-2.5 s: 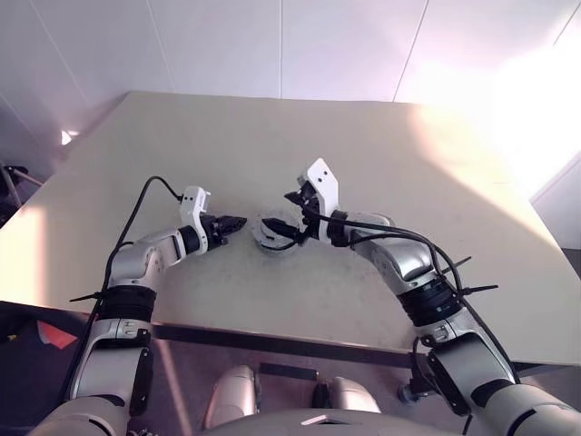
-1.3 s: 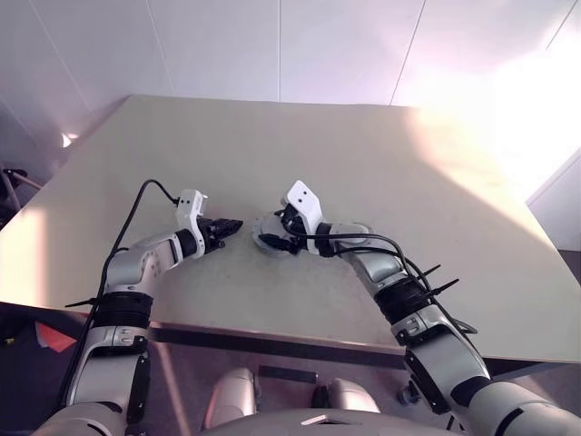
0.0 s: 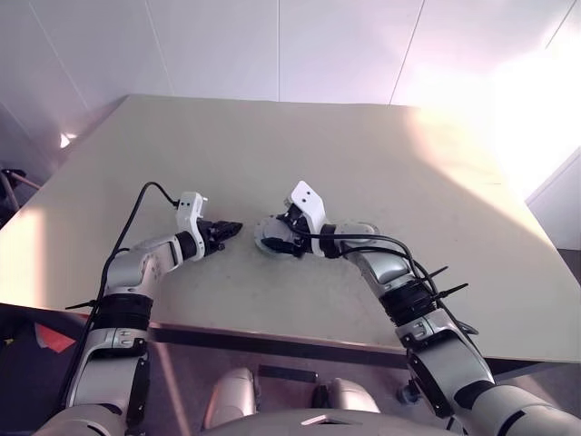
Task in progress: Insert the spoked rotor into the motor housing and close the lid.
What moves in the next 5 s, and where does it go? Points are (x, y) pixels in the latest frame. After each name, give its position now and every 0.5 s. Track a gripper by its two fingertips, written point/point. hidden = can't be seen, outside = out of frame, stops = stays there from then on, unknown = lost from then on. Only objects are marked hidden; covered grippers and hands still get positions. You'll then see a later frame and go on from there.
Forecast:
left gripper: (242, 224)/(241, 223) (243, 225)/(241, 224) (246, 226)/(244, 225) (248, 226)/(246, 225) (247, 226)/(245, 225) (248, 226)/(246, 225) (256, 224)/(253, 223) (273, 220)/(269, 218) stops
right gripper: (261, 240)/(276, 217) (260, 236)/(275, 213) (260, 236)/(275, 213) (262, 235)/(277, 213) (263, 236)/(278, 213) (265, 237)/(279, 214) (267, 238)/(281, 214) (267, 238)/(281, 214) (269, 239)/(286, 214) (279, 233)/(295, 214) (300, 241)/(303, 244)

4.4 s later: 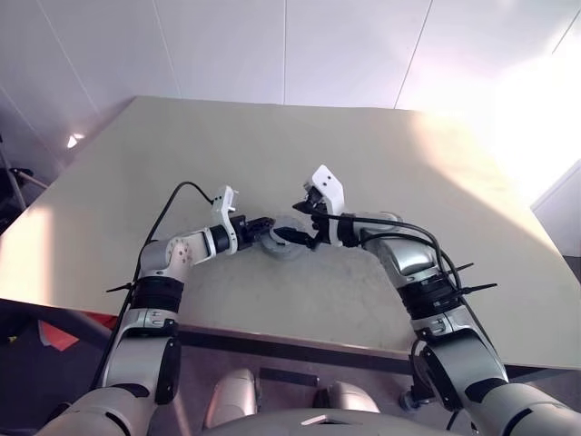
round gray motor housing: (284, 238) (284, 238) (278, 238) (274, 238) (270, 238) (266, 235) (277, 223) (290, 163) (270, 173) stops
left gripper: (275, 221)/(271, 219) (277, 220)/(272, 218) (272, 216)/(269, 215) (270, 213)/(266, 212) (267, 209)/(263, 207) (261, 202)/(257, 201) (245, 188)/(242, 188) (251, 204)/(249, 203) (252, 198)/(253, 182) (261, 195)/(262, 176) (264, 195)/(262, 175)
right gripper: (273, 230)/(292, 206) (301, 243)/(304, 245) (292, 233)/(299, 237) (275, 226)/(292, 240) (265, 226)/(279, 239) (265, 226)/(276, 236) (278, 212)/(285, 224) (294, 153)/(296, 170) (274, 162)/(279, 179) stops

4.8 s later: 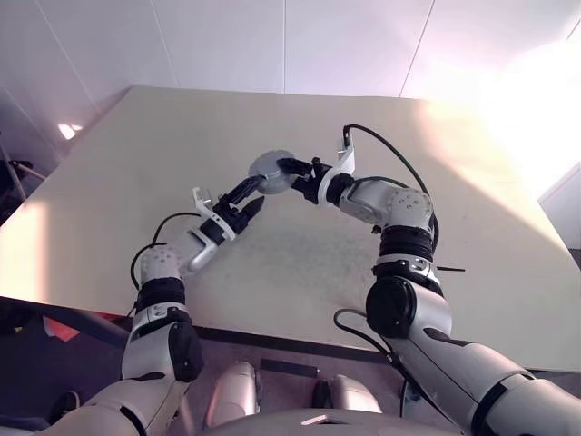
round gray motor housing: (273, 172) (272, 175) (272, 178) (271, 181) (270, 181) (271, 185) (248, 186) (206, 194) (195, 197) (191, 198) (188, 199)
left gripper: (264, 195)/(263, 176) (264, 193)/(261, 172) (264, 192)/(259, 168) (267, 191)/(262, 167) (269, 187)/(266, 168) (269, 189)/(267, 173) (243, 189)/(242, 175) (204, 195)/(201, 181) (218, 202)/(209, 188) (245, 210)/(229, 195) (272, 217)/(250, 202)
right gripper: (276, 162)/(281, 179) (275, 165)/(280, 182) (274, 169)/(279, 184) (272, 171)/(278, 187) (271, 171)/(277, 187) (283, 164)/(291, 180) (293, 161)/(302, 173) (291, 167)/(300, 175) (300, 178)/(312, 178) (312, 191)/(328, 179) (323, 203)/(343, 181)

